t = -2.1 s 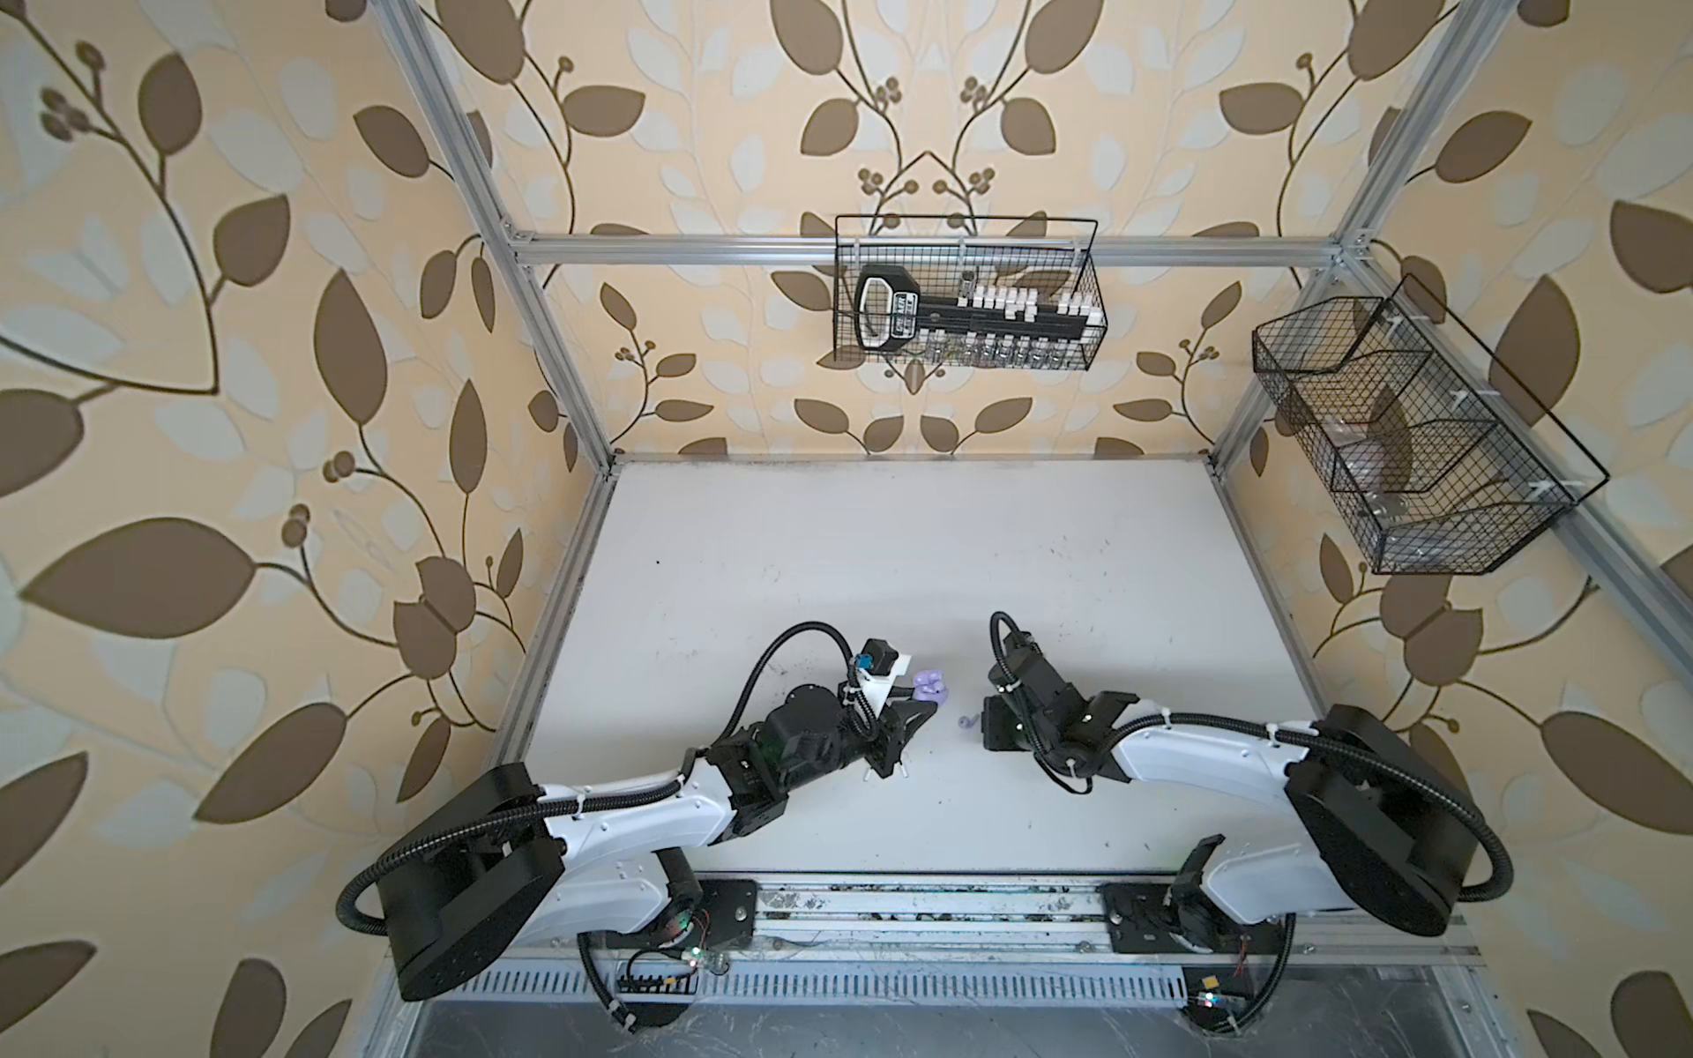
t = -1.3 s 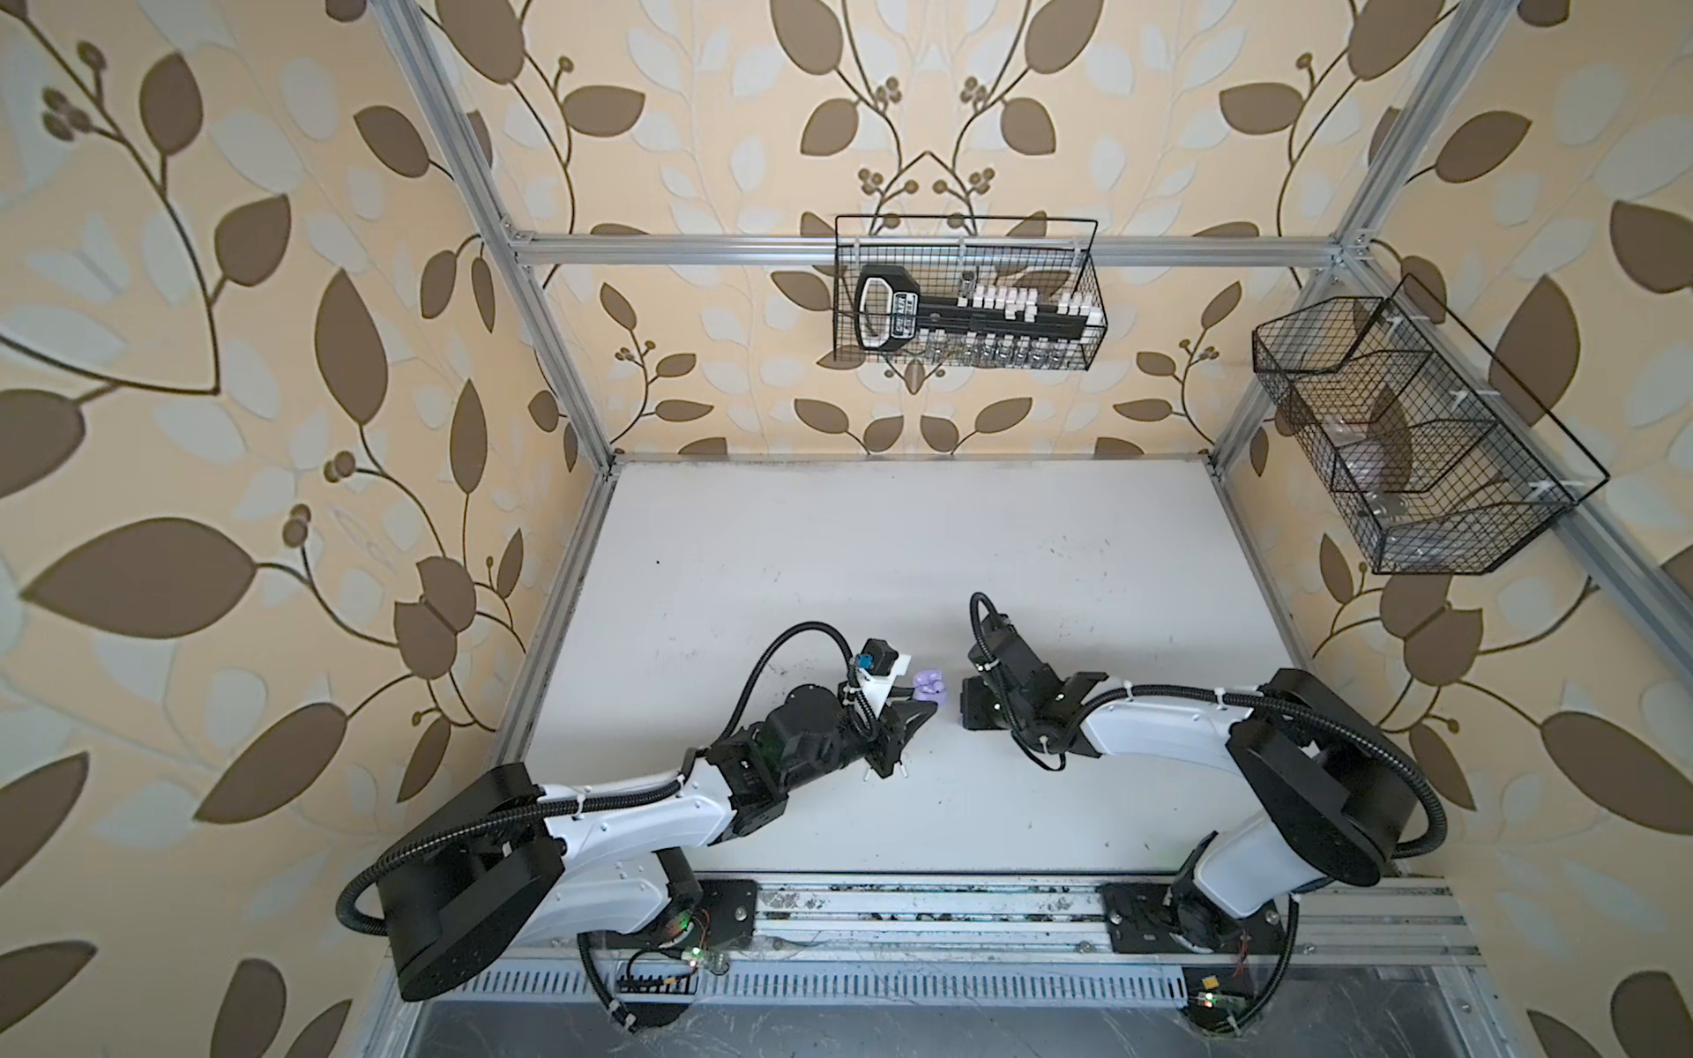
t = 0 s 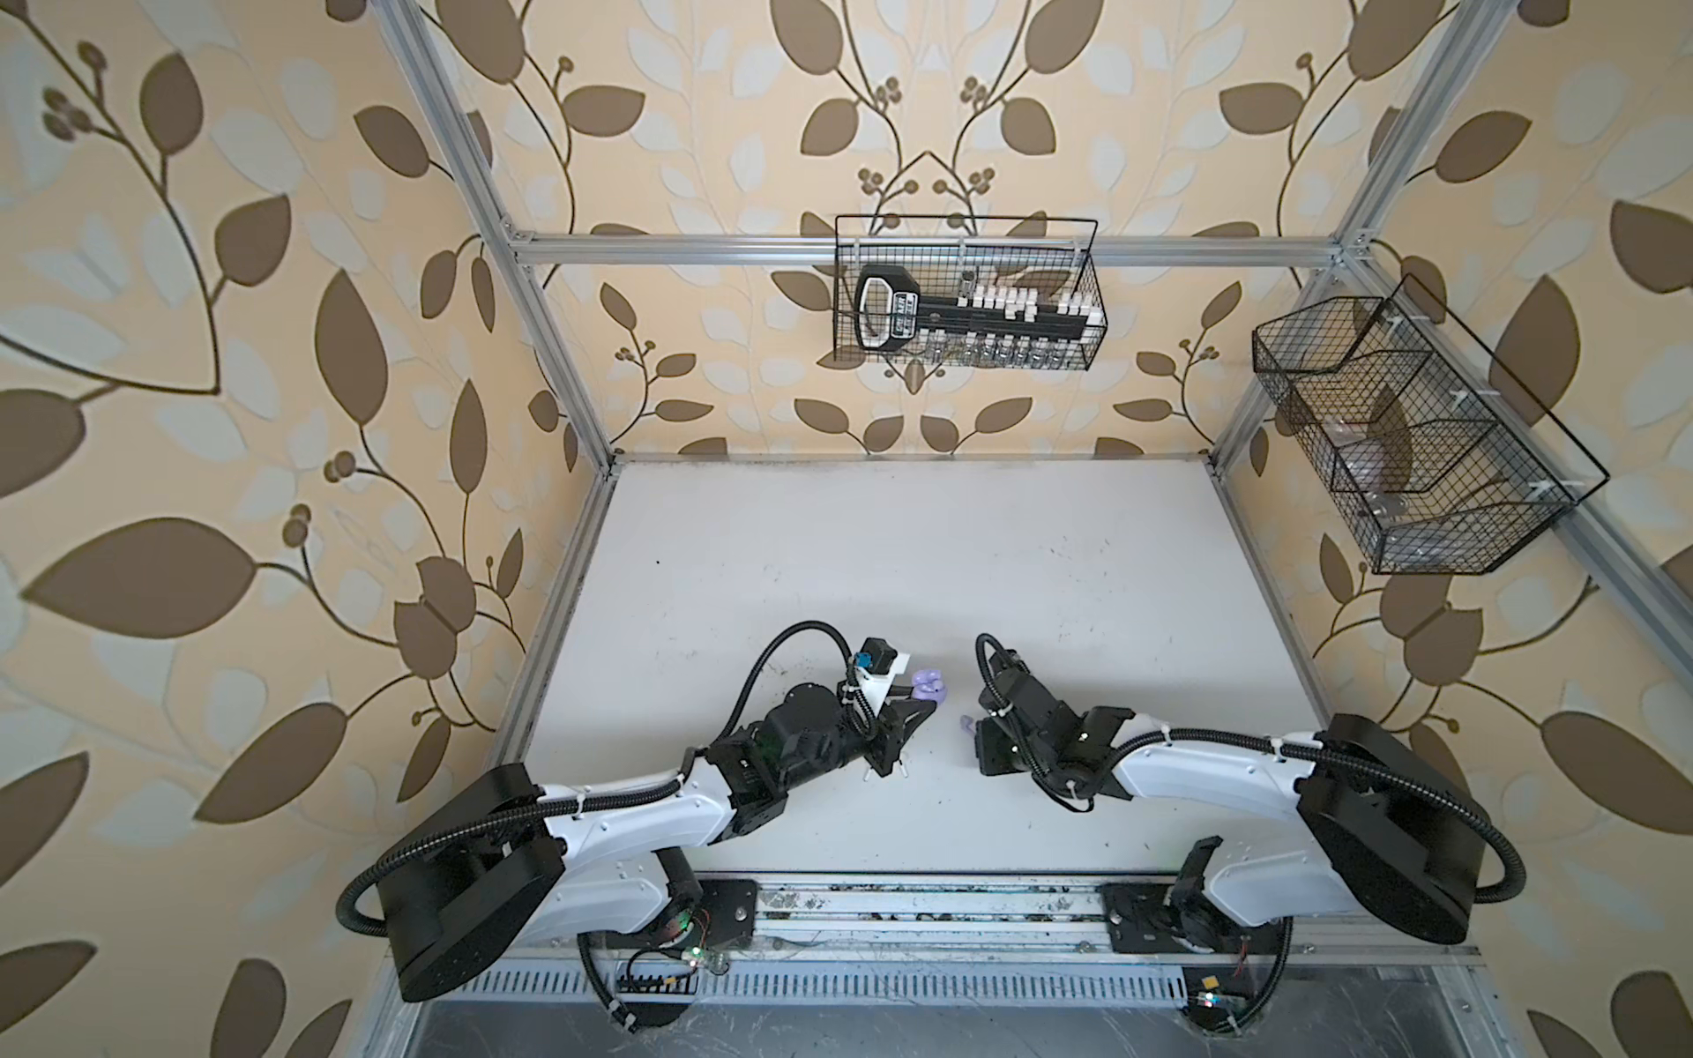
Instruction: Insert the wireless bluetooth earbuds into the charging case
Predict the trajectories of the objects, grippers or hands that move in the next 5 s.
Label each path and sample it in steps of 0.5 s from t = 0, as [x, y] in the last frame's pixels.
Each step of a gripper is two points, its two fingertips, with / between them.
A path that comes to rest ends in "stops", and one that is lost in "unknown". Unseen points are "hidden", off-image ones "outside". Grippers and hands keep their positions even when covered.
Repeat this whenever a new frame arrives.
purple earbud: [966, 719] [966, 719] hidden hidden hidden hidden hidden [1012, 733] stops
right gripper: [979, 759]/[976, 730] [973, 751]/[971, 725] [960, 744]/[954, 717] [956, 739]/[952, 719] [969, 740]/[967, 724] [1000, 743]/[998, 727] [1014, 744]/[1013, 726] [1019, 745]/[1018, 726] [1010, 741]/[1010, 725] [1001, 739]/[1001, 726] [996, 740]/[996, 727]

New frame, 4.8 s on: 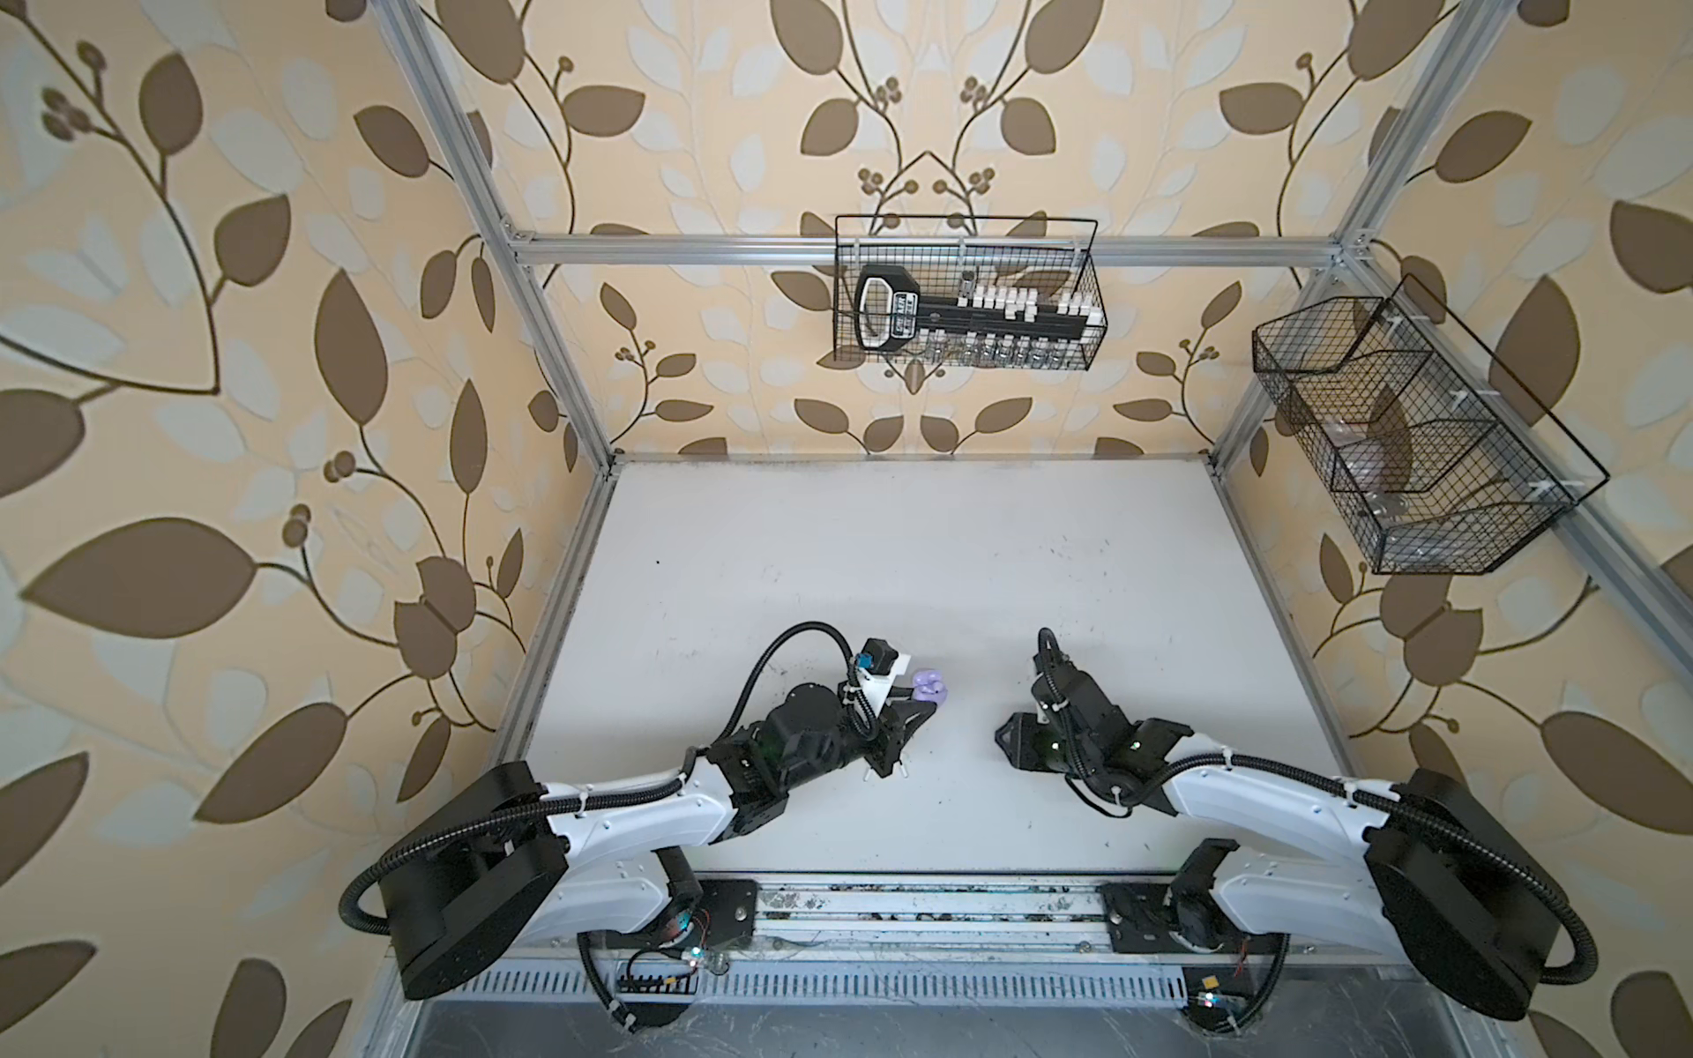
purple earbud: [1000, 733] [998, 733] [997, 734] [997, 735] [997, 735] [997, 735] [997, 739] hidden hidden [997, 767] [997, 767]
right gripper: [997, 741]/[997, 727] [993, 738]/[993, 725] [984, 736]/[986, 725] [982, 736]/[984, 725] [992, 737]/[992, 727] [993, 738]/[995, 727] [992, 740]/[993, 729] [974, 749]/[977, 738] [964, 756]/[968, 746] [988, 759]/[991, 748] [982, 772]/[985, 760]

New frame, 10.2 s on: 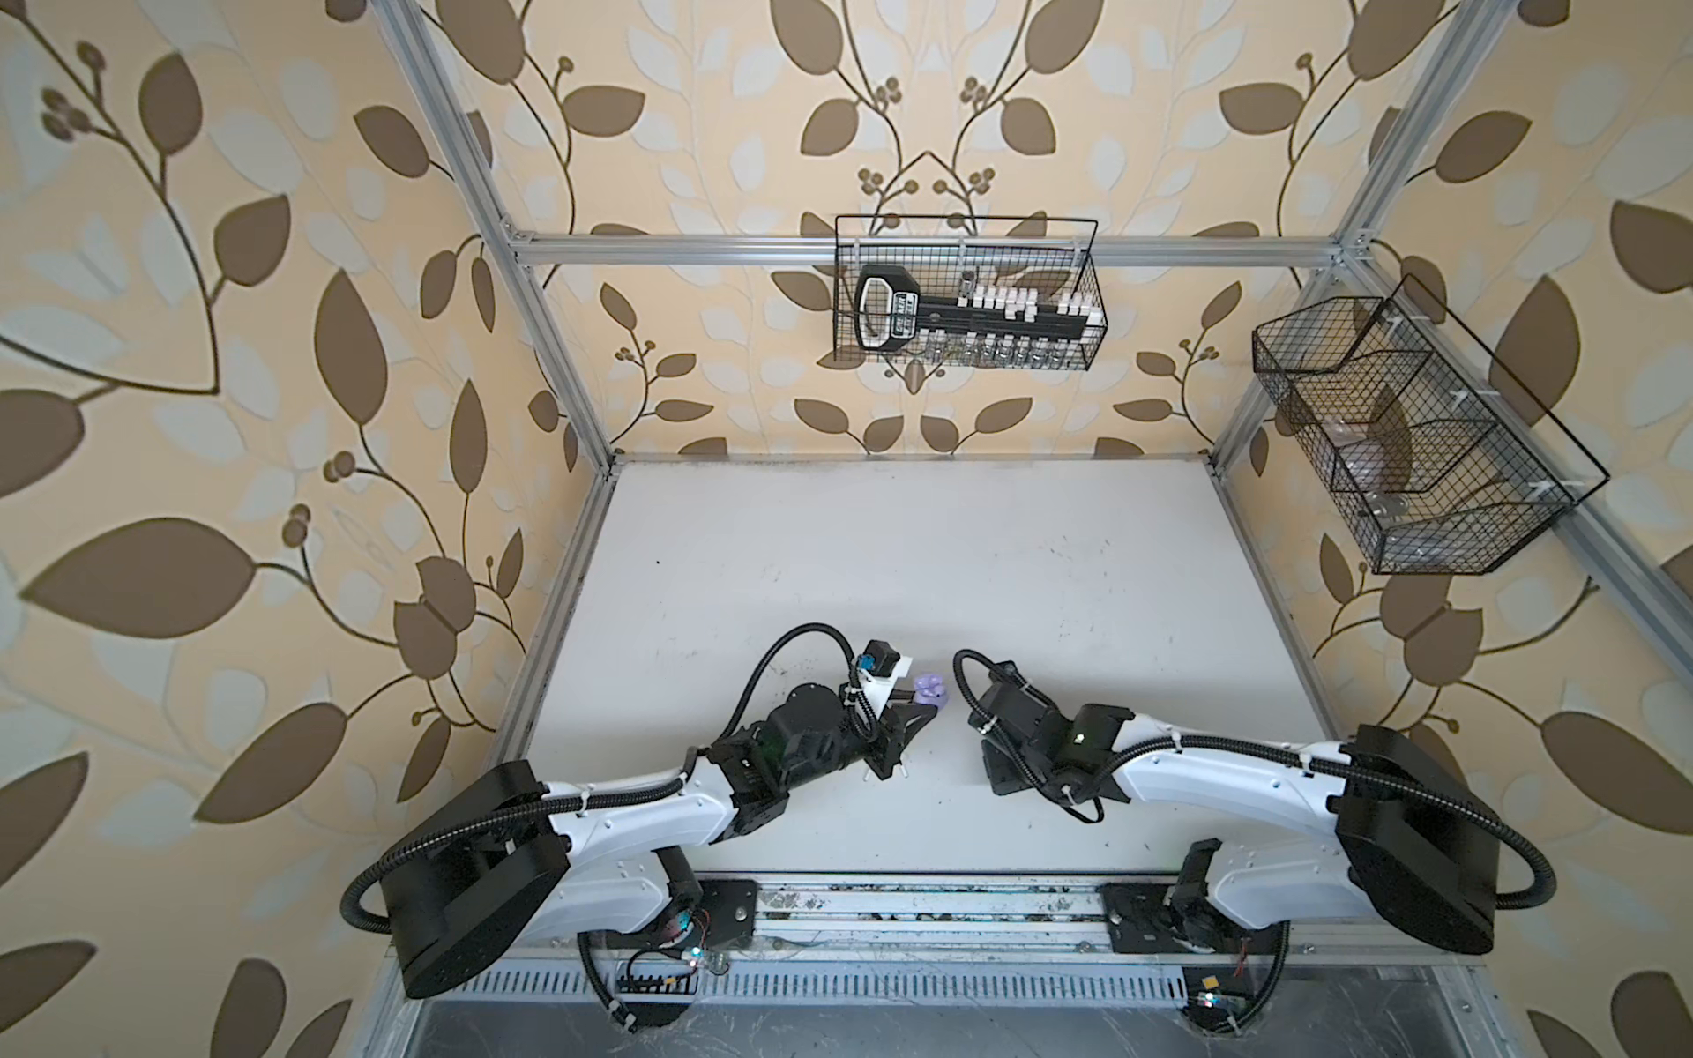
right gripper: [995, 770]/[992, 762] [987, 727]/[987, 719] [963, 713]/[965, 705] [940, 699]/[944, 691] [926, 688]/[931, 680] [926, 682]/[931, 674] [928, 688]/[934, 680] stops

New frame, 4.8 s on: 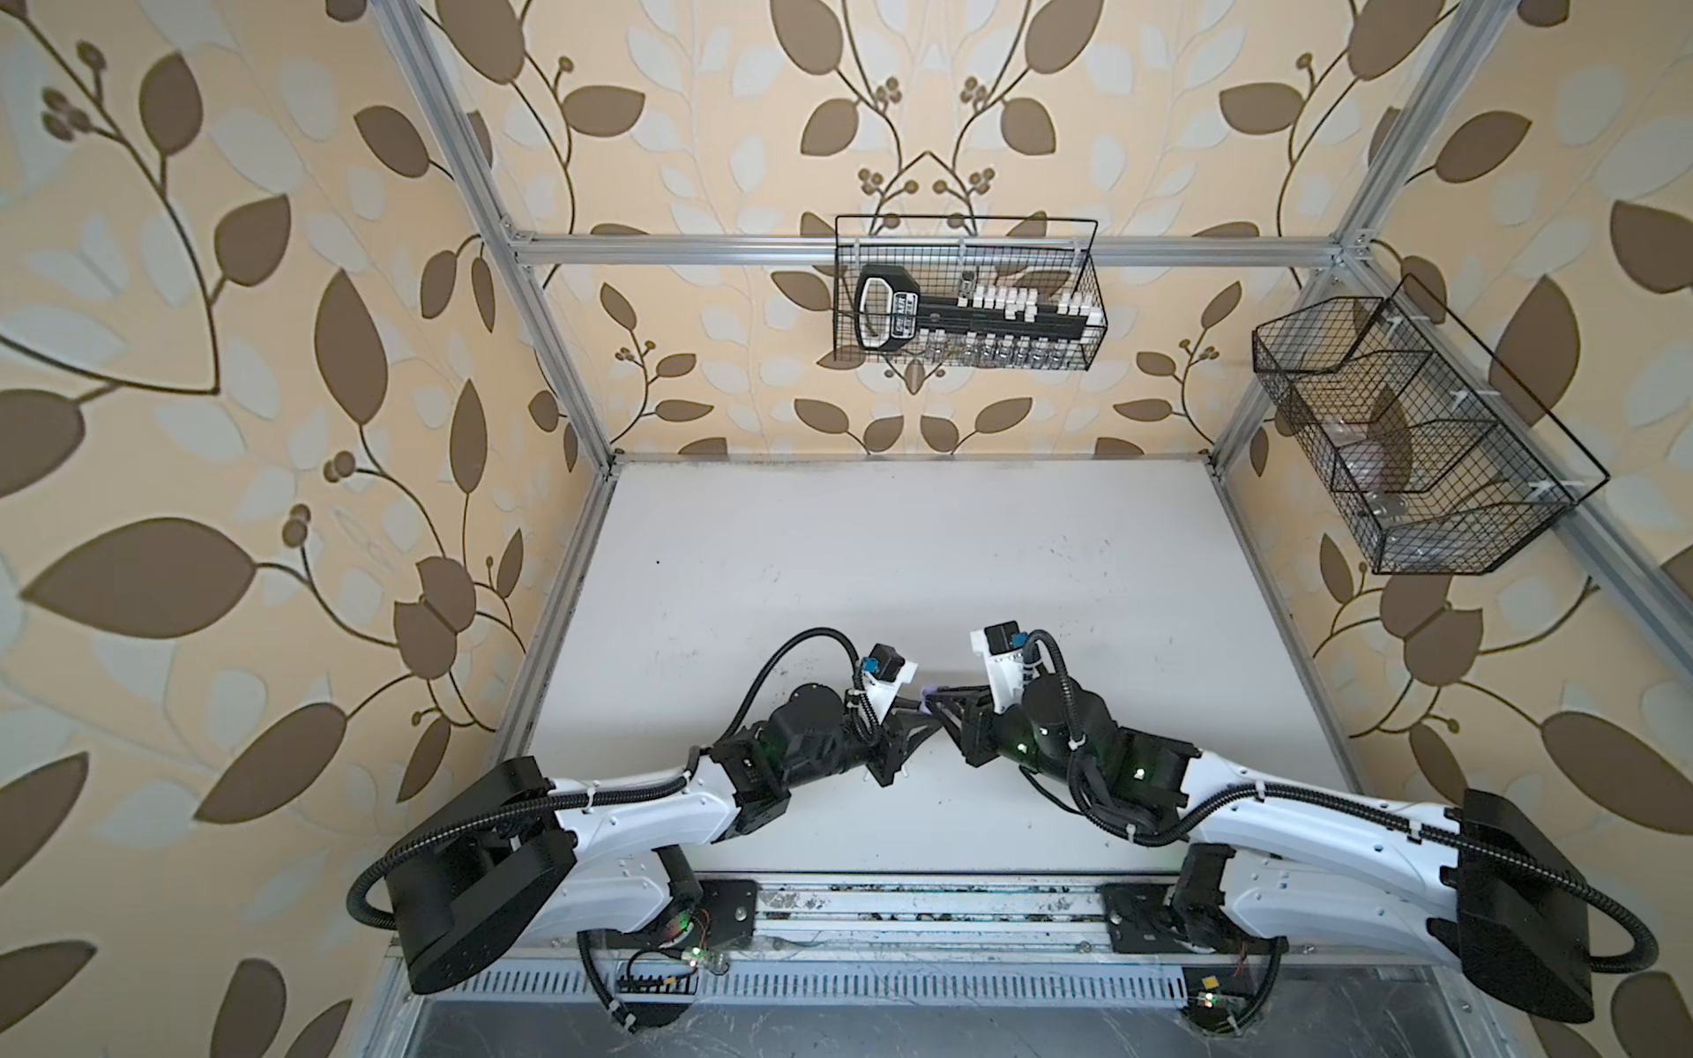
purple charging case: [936, 701] [936, 701] [939, 701] [960, 725] [971, 733] [974, 743] [976, 753] [979, 764] [979, 770] [971, 753] [971, 724]
purple earbud: [931, 698] [934, 698] [936, 701] [958, 725] [968, 733] [971, 744] [974, 755] [977, 767] [979, 775] hidden hidden
left gripper: [923, 701]/[944, 719] [926, 701]/[947, 719] [926, 701]/[947, 719] [947, 725]/[966, 746] [958, 733]/[973, 754] [961, 741]/[976, 763] [965, 750]/[979, 773] [969, 759]/[981, 782] [969, 765]/[980, 788] [960, 750]/[974, 771] [960, 720]/[975, 740]
right gripper: [923, 701]/[934, 690] [931, 701]/[942, 688] [950, 672]/[973, 659] [958, 667]/[966, 659] [944, 690]/[952, 680] [954, 705]/[961, 695] [963, 721]/[969, 710] [971, 734]/[976, 724] [970, 741]/[976, 731] [973, 739]/[980, 728] [998, 718]/[1012, 707]

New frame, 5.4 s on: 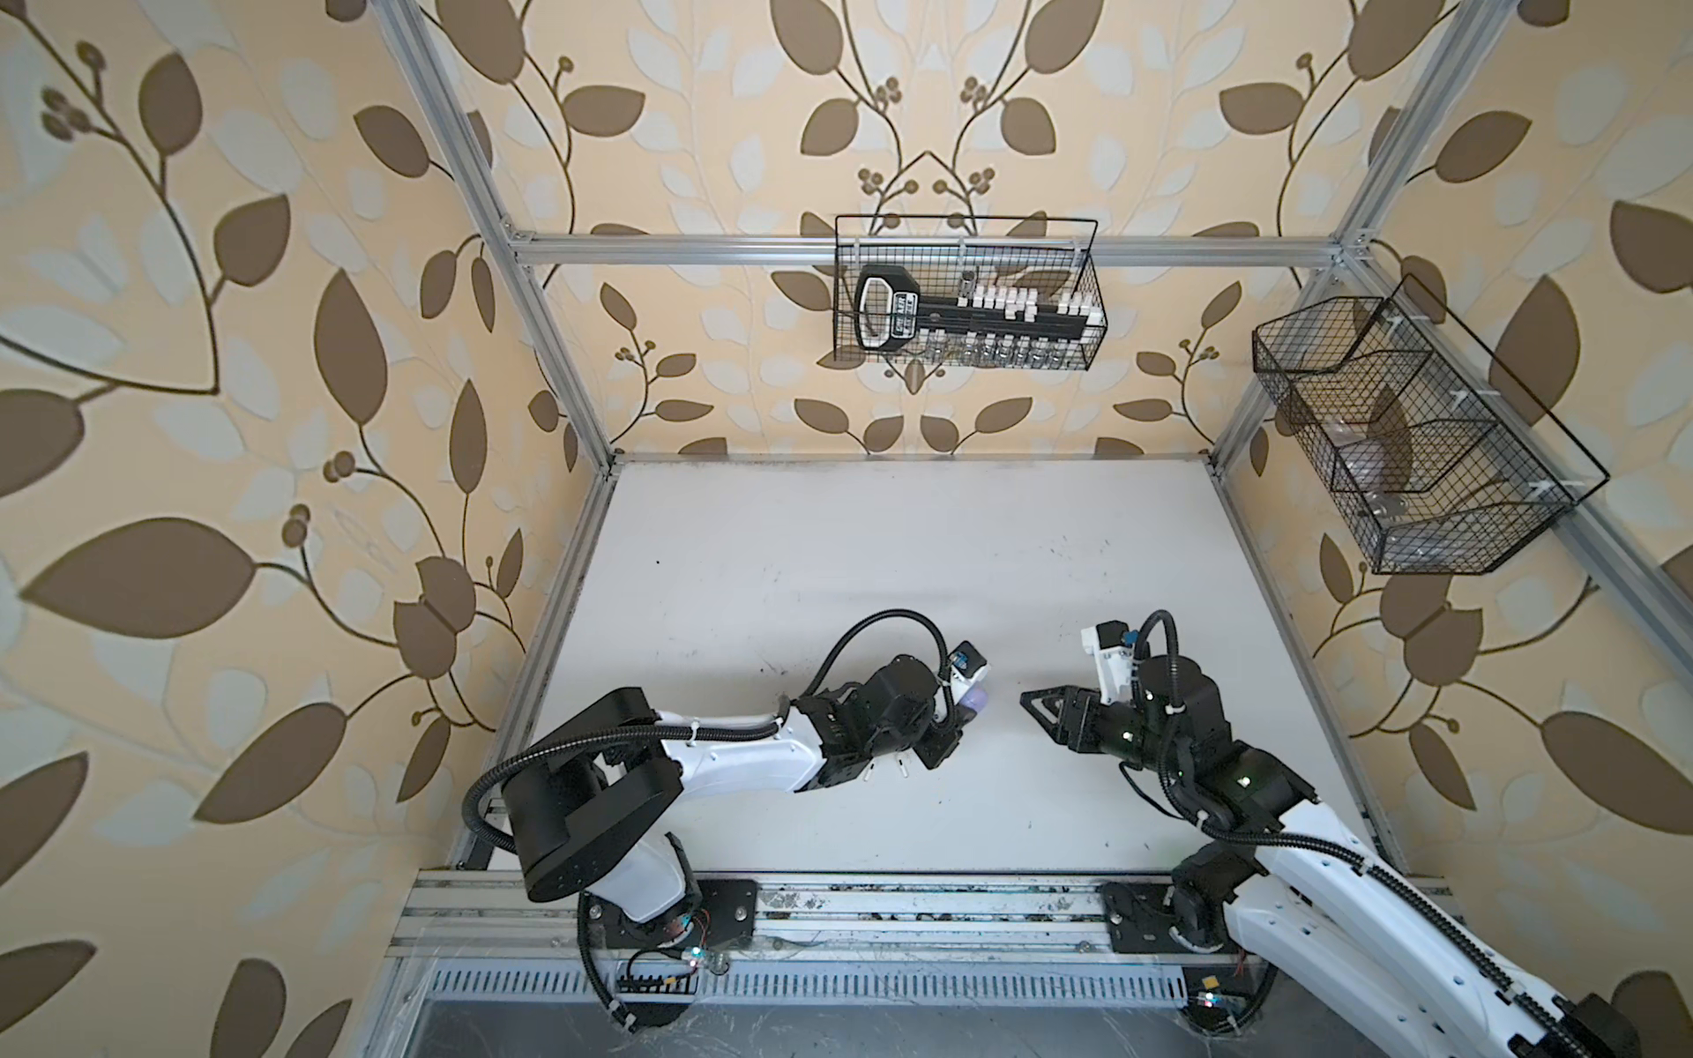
purple charging case: [971, 701] [987, 674] [1003, 648] stops
left gripper: [960, 696]/[976, 714] [980, 665]/[997, 685] [1000, 635]/[1019, 656] [991, 630]/[1011, 655] [960, 627]/[982, 646] [909, 637]/[937, 648] [861, 662]/[893, 669] [812, 688]/[849, 690] stops
right gripper: [1019, 701]/[1037, 690] [1034, 704]/[1053, 694] [1050, 706]/[1069, 698] [1049, 707]/[1068, 698] [1029, 716]/[1049, 705] [978, 727]/[997, 712] [923, 727]/[931, 705] [868, 727]/[865, 698] stops

